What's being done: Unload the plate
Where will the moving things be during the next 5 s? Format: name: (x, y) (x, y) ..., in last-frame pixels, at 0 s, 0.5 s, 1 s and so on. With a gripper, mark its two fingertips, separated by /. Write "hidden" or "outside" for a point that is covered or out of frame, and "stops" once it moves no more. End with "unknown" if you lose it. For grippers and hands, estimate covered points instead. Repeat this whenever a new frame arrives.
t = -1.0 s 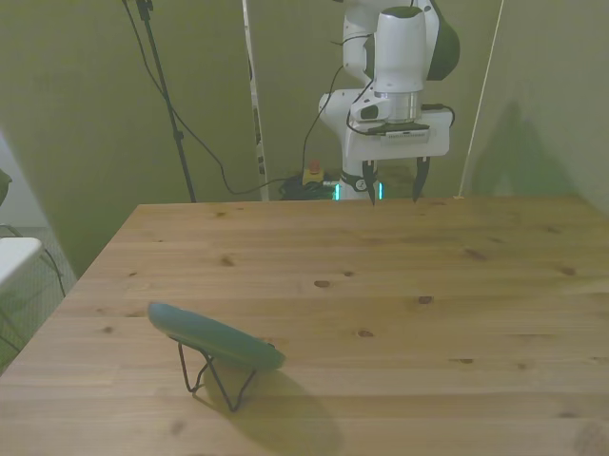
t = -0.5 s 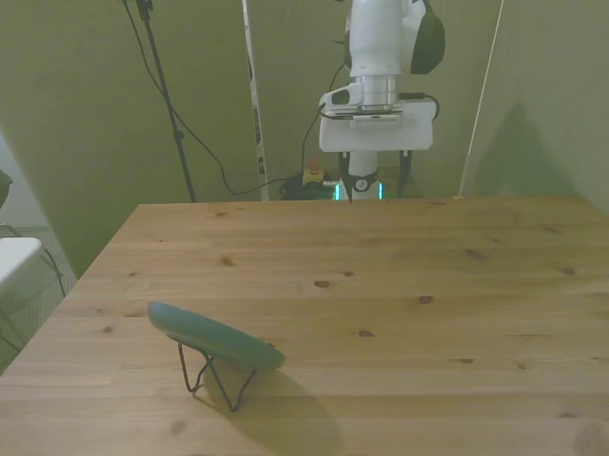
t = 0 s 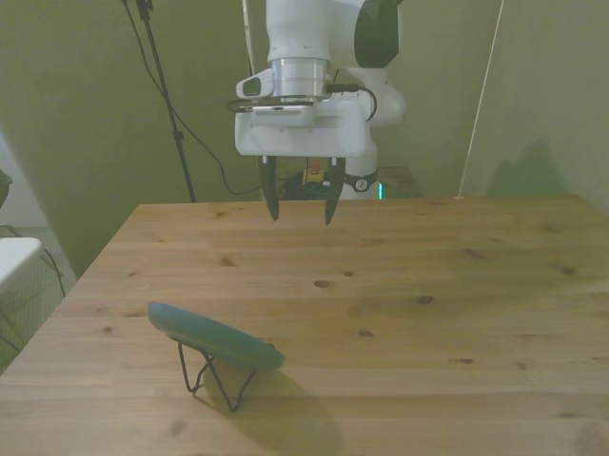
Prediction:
teal plate: (216, 337) (216, 337) (216, 337) (216, 337) (216, 337) (216, 337) (216, 337) (216, 338) (207, 341) (192, 345) (177, 349)
black wire plate stand: (221, 371) (221, 371) (221, 371) (221, 371) (221, 371) (221, 371) (221, 371) (221, 372) (219, 376) (215, 382) (212, 388)
gripper: (276, 217)/(324, 222) (263, 232)/(314, 238) (200, 244)/(248, 260) (177, 272)/(219, 293) (191, 293)/(229, 313) (200, 300)/(232, 315) (202, 316)/(232, 331) (205, 330)/(237, 345) (206, 335)/(235, 348) (204, 333)/(218, 339) (206, 334)/(209, 335)

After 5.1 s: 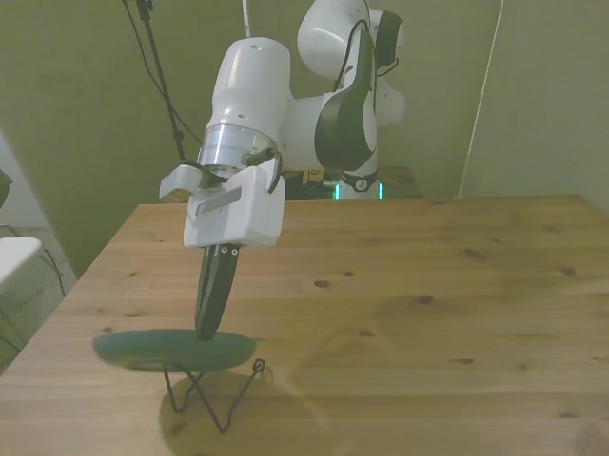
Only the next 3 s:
teal plate: (174, 350) (179, 341) (190, 302) (280, 281) (312, 290) (306, 292) (300, 293)
gripper: (206, 334)/(208, 335) (212, 326)/(212, 326) (224, 263)/(224, 263) (329, 228)/(329, 228) (363, 267)/(363, 267) (350, 293)/(350, 293) (347, 299)/(347, 299)

